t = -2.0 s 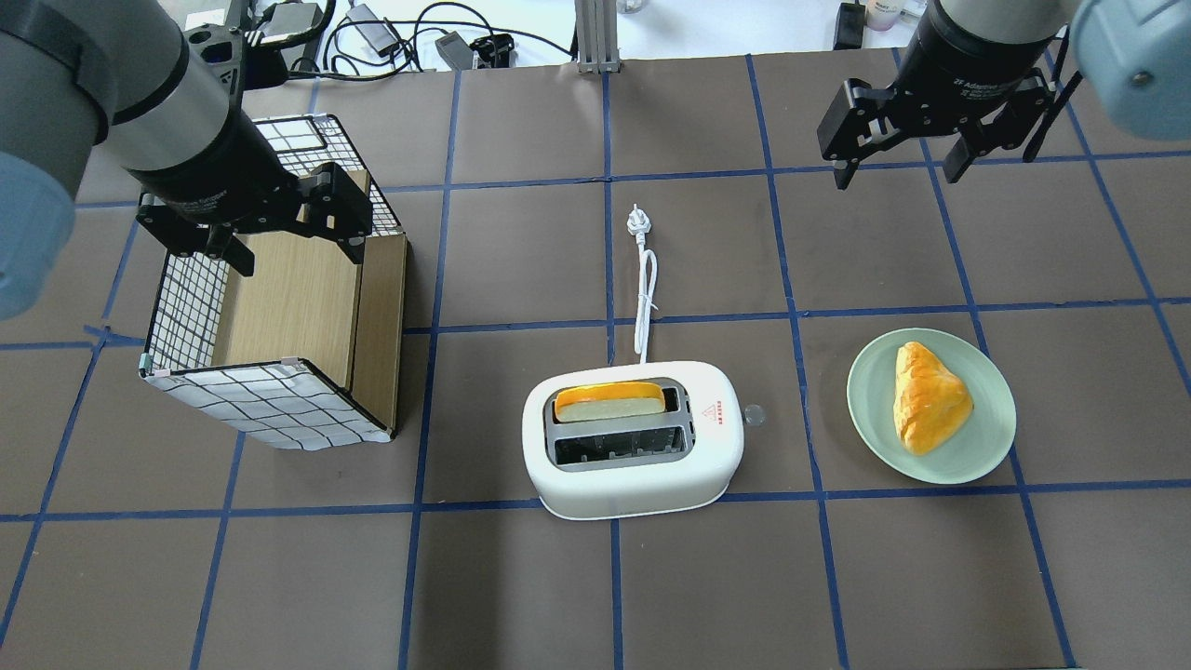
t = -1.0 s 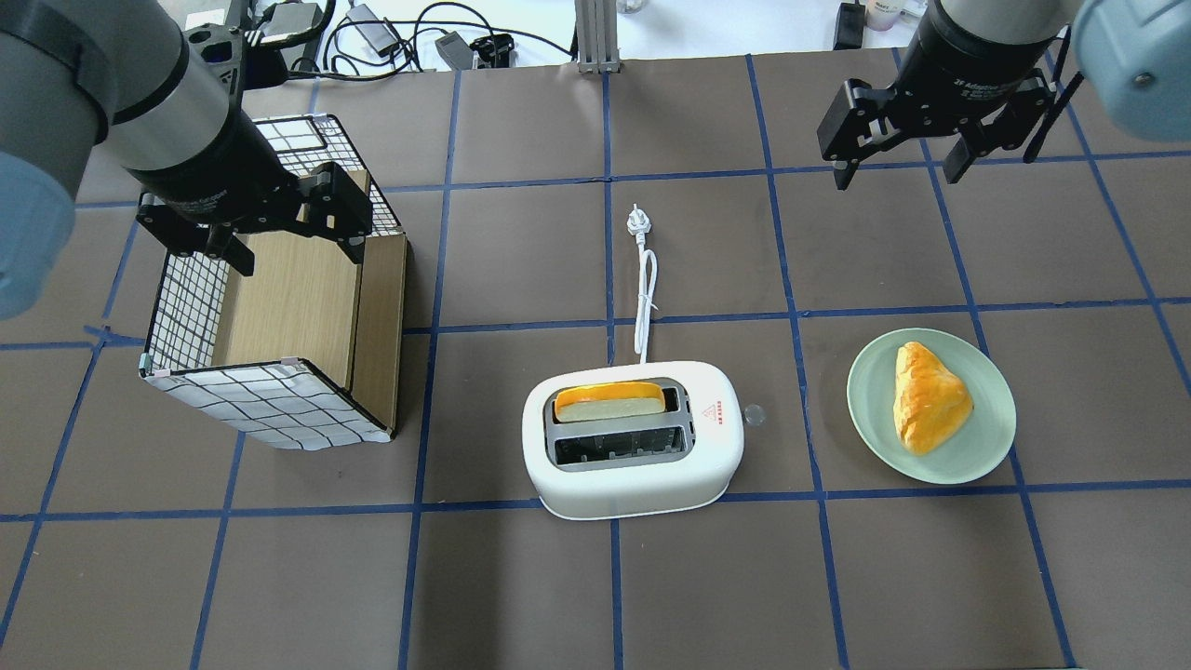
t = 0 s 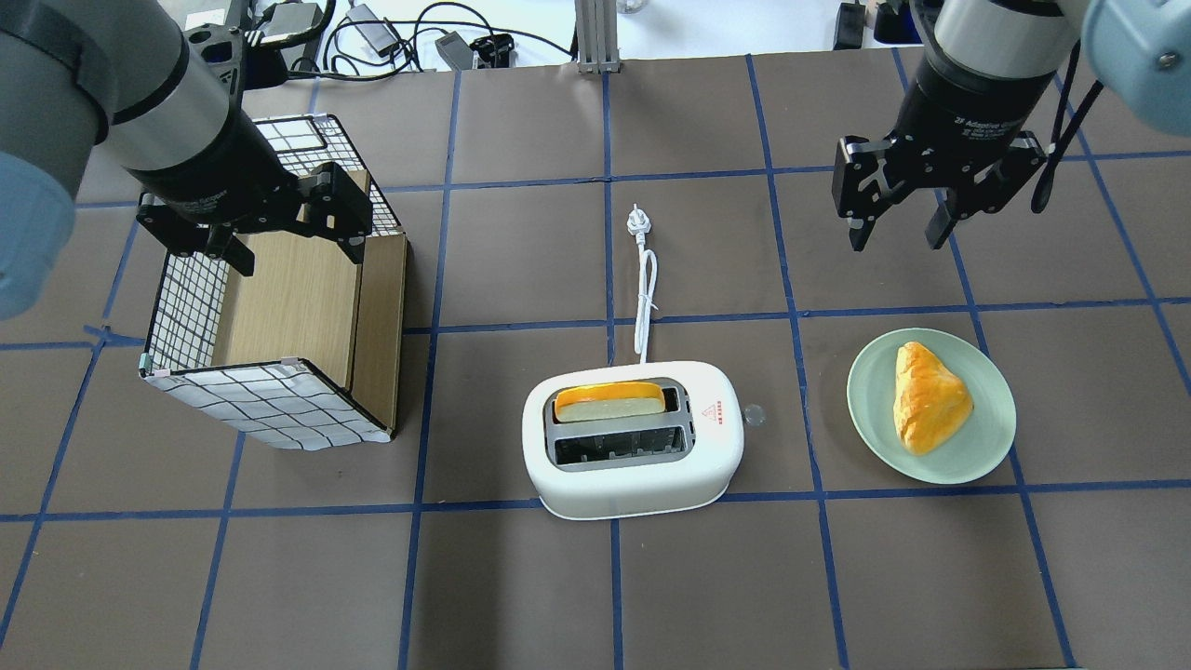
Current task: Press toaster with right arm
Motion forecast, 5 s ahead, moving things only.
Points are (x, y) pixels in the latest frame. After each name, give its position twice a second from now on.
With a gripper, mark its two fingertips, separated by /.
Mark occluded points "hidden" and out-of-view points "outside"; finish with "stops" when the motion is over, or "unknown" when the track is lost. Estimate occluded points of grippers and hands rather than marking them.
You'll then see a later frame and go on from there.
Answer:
robot's right gripper: (858, 253)/(931, 253) (882, 322)/(883, 322) (837, 372)/(838, 372) (797, 396)/(798, 396) (765, 382)/(765, 382) (757, 400)/(758, 401) (755, 411)/(755, 412) (753, 413)/(754, 413) (751, 419)/(751, 419) stops

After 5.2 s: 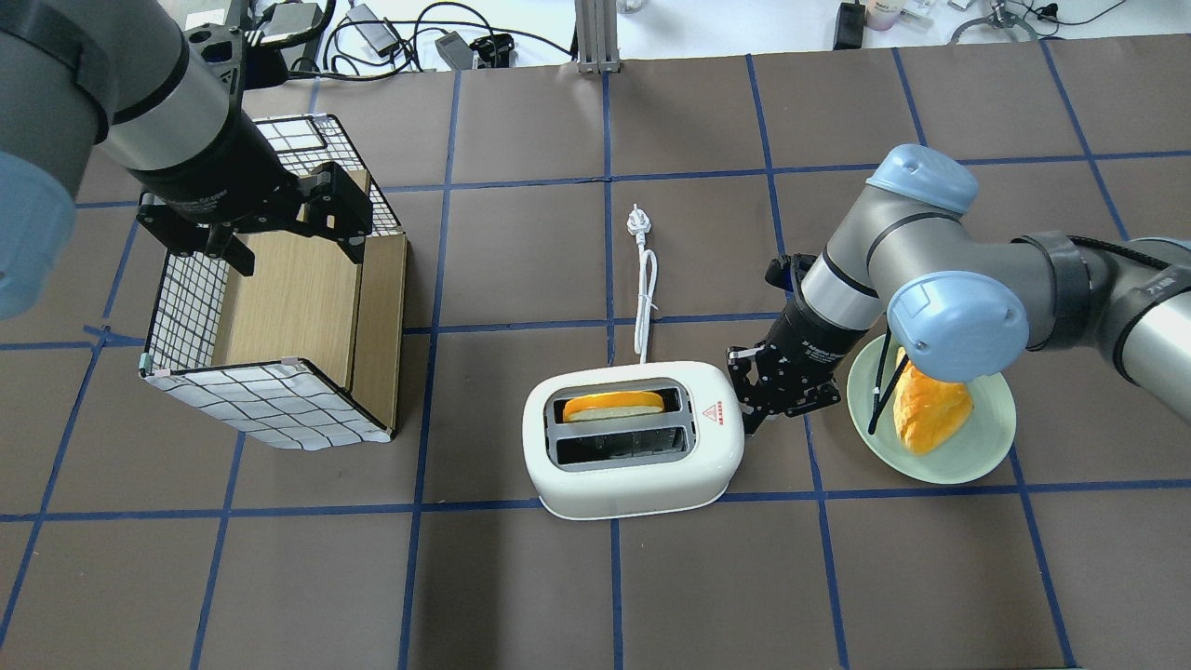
robot's right gripper: (747, 424)/(748, 424) (754, 394)/(755, 394) (771, 361)/(772, 361) (825, 291)/(825, 291) (879, 214)/(882, 214) (869, 173)/(927, 167) (855, 141)/(957, 131) (863, 104)/(964, 86) (851, 103)/(953, 95) (835, 138)/(935, 136) (839, 148)/(937, 145)

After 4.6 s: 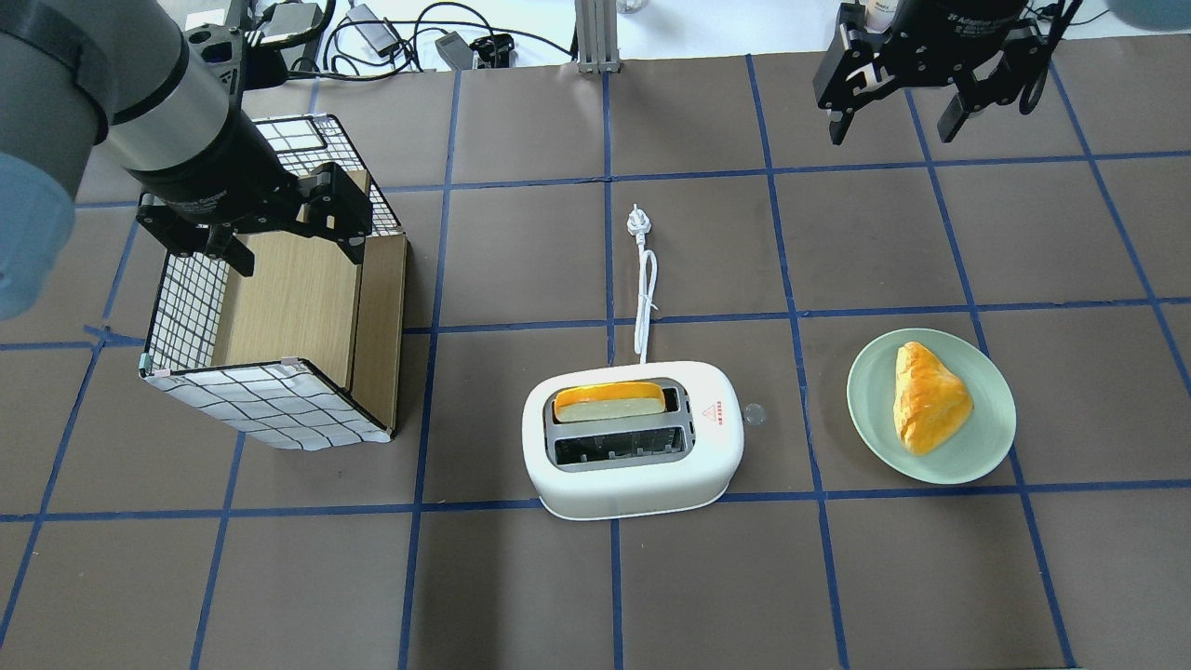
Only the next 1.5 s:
robot's right gripper: (833, 143)/(931, 141) (845, 149)/(945, 145) (867, 151)/(971, 145) (854, 164)/(957, 162)

